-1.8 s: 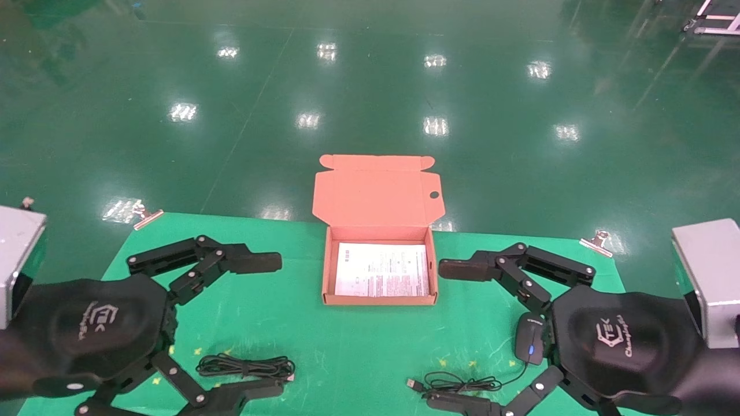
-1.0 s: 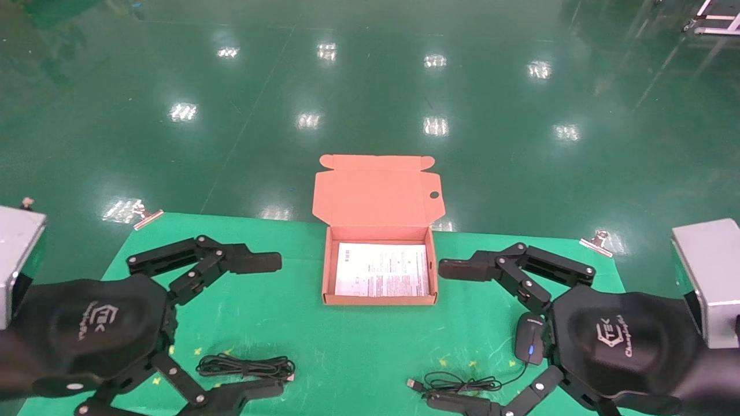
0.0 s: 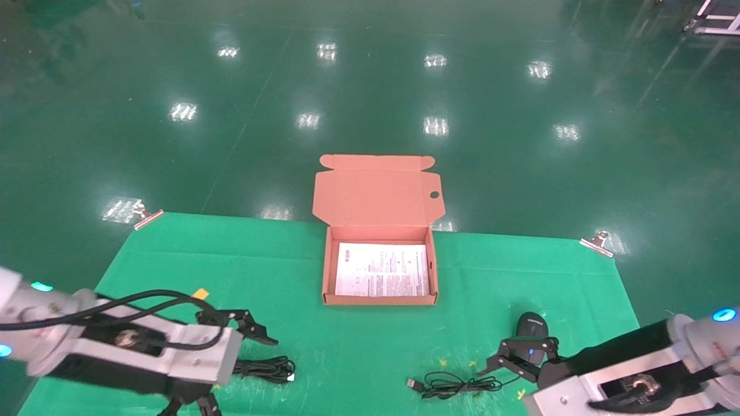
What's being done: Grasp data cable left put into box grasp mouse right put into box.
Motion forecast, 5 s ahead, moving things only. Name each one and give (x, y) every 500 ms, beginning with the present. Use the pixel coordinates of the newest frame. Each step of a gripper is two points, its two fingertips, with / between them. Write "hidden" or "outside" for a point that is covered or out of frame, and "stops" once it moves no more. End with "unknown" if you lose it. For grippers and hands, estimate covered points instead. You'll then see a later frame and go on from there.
black coiled data cable: (245, 367) (245, 367) (245, 367) (245, 367) (245, 367) (245, 367) (245, 367) (245, 368) (243, 341) (251, 250) (275, 141)
black wired mouse: (531, 337) (531, 337) (531, 337) (531, 337) (531, 337) (531, 337) (531, 337) (531, 337) (535, 324) (510, 255) (433, 150)
robot's left gripper: outside/(270, 358) (232, 407)/(258, 352) (233, 412)/(250, 360) (246, 404)/(253, 356) (243, 400)/(248, 354) (243, 397)/(248, 353) (246, 392)/(249, 359) (248, 383)/(249, 369) (245, 364)/(246, 357) (247, 248)/(247, 242) (268, 156)/(268, 149)
robot's right gripper: outside/(484, 394) outside/(505, 388) outside/(494, 373) (500, 415)/(481, 365) (492, 410)/(475, 363) (489, 403)/(475, 359) (486, 397)/(475, 366) (482, 388)/(477, 375) (485, 361)/(484, 357) (486, 227)/(486, 224) (420, 101)/(420, 97)

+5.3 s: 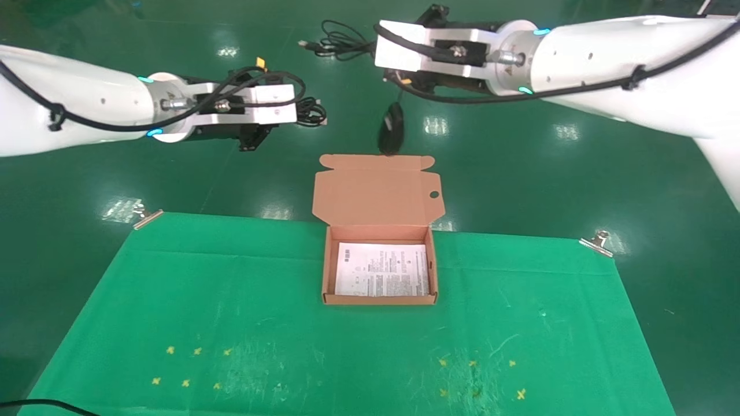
black coiled data cable: (279, 112) (258, 124) (242, 135) (226, 147) (214, 157) (223, 161) (244, 172) (315, 213) (373, 248) (377, 254) (380, 261)
black wired mouse: (392, 129) (394, 155) (380, 191) (363, 229) (351, 262) (360, 271) (368, 279) (370, 281) stops
robot's left gripper: (270, 130)/(269, 124) (253, 133)/(252, 126) (218, 160)/(218, 154) (203, 167)/(203, 160) (203, 167)/(203, 160) (204, 167)/(204, 161) (242, 180)/(242, 174) (322, 215)/(322, 210) (371, 250)/(371, 245) (381, 259)/(381, 254) (372, 229)/(372, 217)
robot's right gripper: (394, 63)/(394, 59) (378, 83)/(378, 80) (361, 144)/(362, 141) (341, 192)/(341, 190) (348, 221)/(349, 218) (378, 236)/(379, 234) (390, 244)/(391, 239) (451, 224)/(456, 205) (494, 222)/(506, 185) (508, 225)/(523, 181) (507, 212)/(522, 167)

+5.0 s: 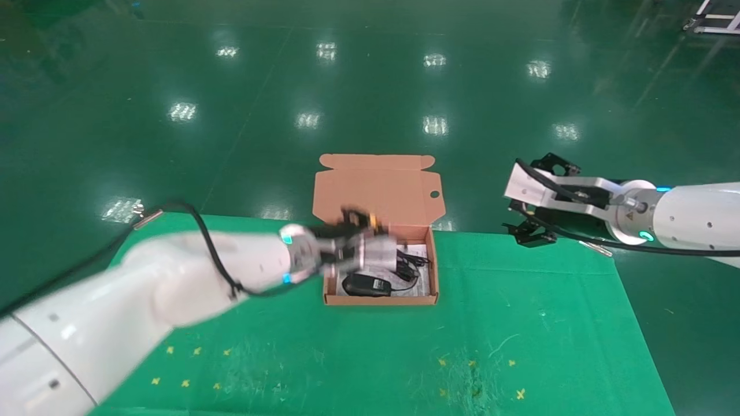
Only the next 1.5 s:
robot's left gripper: (372, 229)/(372, 217) (358, 184)/(355, 154) (349, 239)/(335, 198) unknown
robot's right gripper: (507, 212)/(522, 167) (504, 197)/(520, 150) (474, 254)/(491, 209) unknown

